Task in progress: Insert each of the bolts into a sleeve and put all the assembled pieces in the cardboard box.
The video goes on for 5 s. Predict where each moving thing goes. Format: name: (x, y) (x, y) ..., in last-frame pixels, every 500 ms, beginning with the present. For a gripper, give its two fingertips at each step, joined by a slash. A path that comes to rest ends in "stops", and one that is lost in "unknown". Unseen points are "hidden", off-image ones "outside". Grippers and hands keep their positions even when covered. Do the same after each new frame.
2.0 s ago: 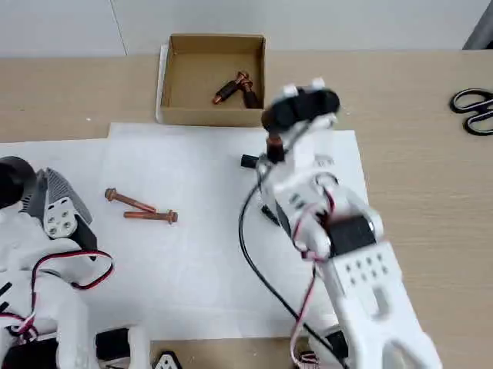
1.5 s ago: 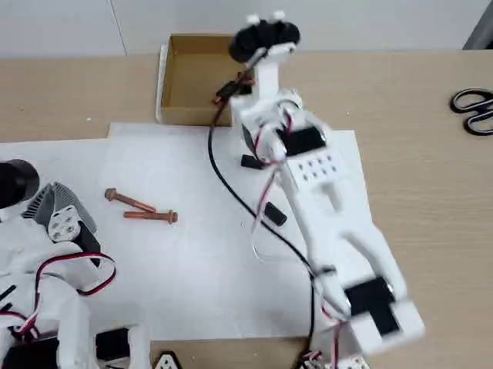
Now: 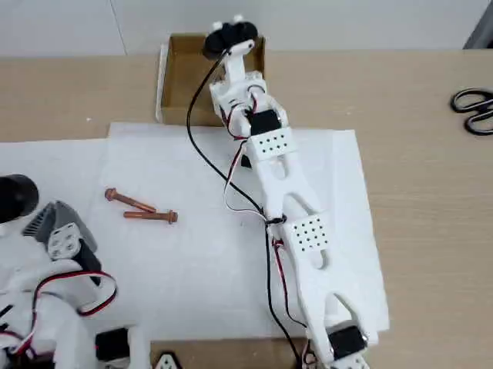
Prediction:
left gripper: (52, 203)/(58, 201) (52, 203)/(58, 201) (59, 206)/(65, 204) (85, 217)/(92, 215) (97, 215)/(104, 214) (110, 213)/(117, 213) stops
right gripper: (220, 83)/(242, 77) (217, 73)/(248, 66) (233, 83)/(260, 78) (257, 98)/(282, 93) (254, 132)/(273, 118) (251, 166)/(263, 144) (248, 170)/(259, 148) (248, 172)/(257, 151) (250, 171)/(256, 155) (250, 169)/(255, 156) (250, 160)/(256, 147)

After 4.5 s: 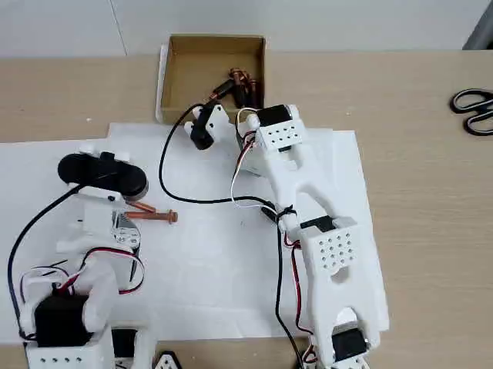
left gripper: (110, 213)/(117, 213) (110, 213)/(117, 213) (110, 213)/(117, 213) (96, 197)/(104, 197) (85, 168)/(93, 167) (91, 168)/(98, 166) (99, 188)/(107, 184) (113, 206)/(121, 204) (112, 202)/(122, 199) (111, 204)/(127, 191) (109, 206)/(133, 182)
right gripper: (250, 169)/(255, 156) (250, 160)/(256, 147) (250, 151)/(257, 137) (289, 138)/(303, 134) (331, 179)/(347, 179) (358, 212)/(374, 215) (377, 224)/(393, 228) stops

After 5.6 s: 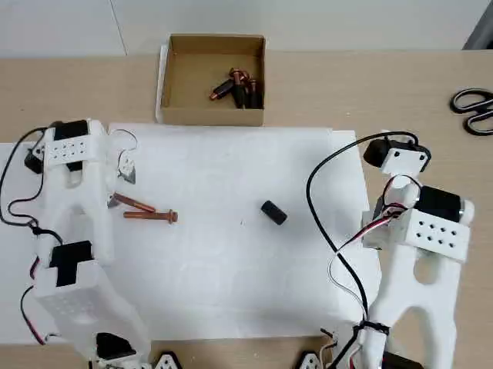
black sleeve: hidden hidden hidden hidden hidden hidden (342, 223) (306, 224) (270, 226) (241, 230) (225, 235)
copper bolt: (129, 201) (127, 207) (126, 208) (126, 208) (130, 182) (143, 125) (106, 103) (114, 141) (121, 180) (144, 202) (181, 202)
copper bolt: (152, 216) (150, 221) (137, 248) (137, 251) (137, 251) (137, 251) (137, 251) hidden hidden hidden hidden
left gripper: (109, 207)/(134, 183) (111, 213)/(122, 201) (112, 212)/(122, 202) (112, 212)/(122, 202) (118, 183)/(127, 174) (132, 121)/(143, 114) (102, 107)/(123, 102) (108, 142)/(129, 136) (115, 178)/(136, 170) (137, 198)/(157, 190) (174, 196)/(195, 190)
right gripper: (377, 223)/(394, 227) (377, 223)/(394, 227) (377, 223)/(394, 227) (377, 223)/(394, 227) (371, 223)/(387, 226) (355, 222)/(372, 224) (332, 230)/(352, 227) (296, 230)/(316, 226) (260, 231)/(280, 224) (230, 234)/(250, 225) (214, 240)/(233, 227)

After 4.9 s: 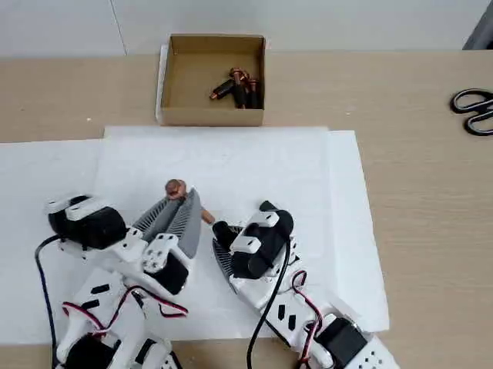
black sleeve: (225, 235) (226, 235) (220, 241) (220, 242) (222, 239) (222, 239) (222, 237) (221, 236) (222, 236) (230, 233) (272, 216)
copper bolt: (180, 201) (186, 206) (191, 205) (199, 210) (205, 222) (212, 229) (217, 231) (220, 234) (220, 234) (229, 230) (272, 214)
left gripper: (173, 195)/(193, 189) (179, 201)/(200, 194) (182, 200)/(201, 195) (189, 204)/(208, 201) (195, 215)/(214, 213) (200, 219)/(220, 220) (204, 218)/(226, 223) (204, 219)/(231, 223) (193, 209)/(214, 213) (175, 203)/(182, 204) (151, 200)/(158, 200)
right gripper: (214, 240)/(233, 227) (214, 240)/(233, 227) (209, 246)/(228, 231) (209, 247)/(227, 230) (212, 243)/(228, 227) (212, 242)/(228, 225) (211, 240)/(229, 223) (210, 237)/(229, 221) (209, 237)/(229, 221) (217, 233)/(237, 220) (260, 220)/(281, 210)

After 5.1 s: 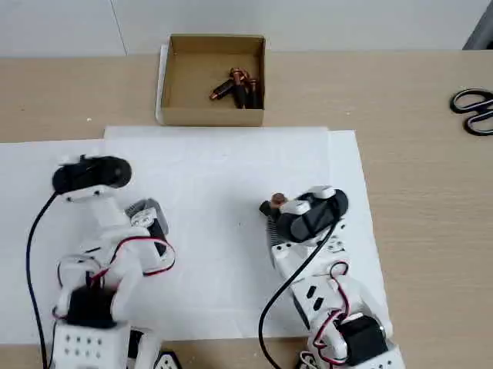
black sleeve: (280, 213) (293, 174) (278, 103) hidden hidden hidden hidden (250, 91) stops
copper bolt: (280, 211) (293, 171) (278, 101) (262, 90) (253, 83) hidden hidden (250, 95) stops
left gripper: (146, 200)/(153, 199) (142, 210)/(149, 208) (138, 216)/(145, 214) (136, 214)/(143, 211) (135, 212)/(142, 210) (135, 212)/(142, 210) (135, 212)/(142, 210) (134, 199)/(142, 198) (134, 208)/(142, 206) (131, 213)/(139, 212) (130, 216)/(138, 214)
right gripper: (269, 218)/(290, 208) (282, 177)/(303, 172) (268, 107)/(288, 103) (253, 94)/(272, 91) (243, 87)/(262, 83) (239, 88)/(261, 84) (238, 78)/(263, 73) (266, 86)/(290, 84) (264, 119)/(289, 114) (276, 192)/(299, 180) (273, 210)/(294, 194)

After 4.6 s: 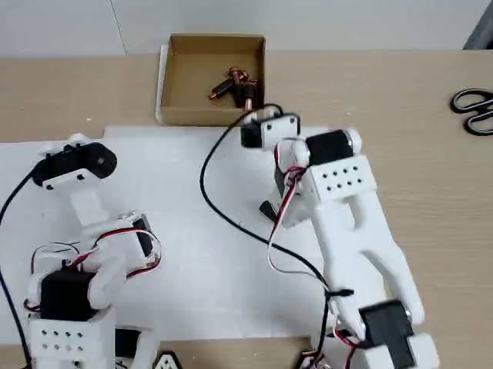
black sleeve: (272, 213) hidden hidden hidden hidden hidden (271, 207) (268, 192) hidden hidden hidden
left gripper: (131, 214)/(139, 213) (130, 216)/(138, 215) (130, 218)/(137, 217) (129, 219)/(137, 218) (129, 219)/(137, 218) (129, 219)/(137, 218) (129, 219)/(137, 218) (128, 217)/(136, 215) (120, 211)/(129, 211) (110, 204)/(119, 206) (99, 201)/(107, 204)
right gripper: (279, 206)/(300, 193) (272, 211)/(292, 195) (265, 215)/(284, 196) (263, 218)/(281, 198) (264, 219)/(280, 200) (265, 220)/(278, 203) (266, 214)/(276, 202) (263, 197)/(273, 185) (301, 198)/(314, 191) (368, 216)/(385, 218) (388, 235)/(405, 240)

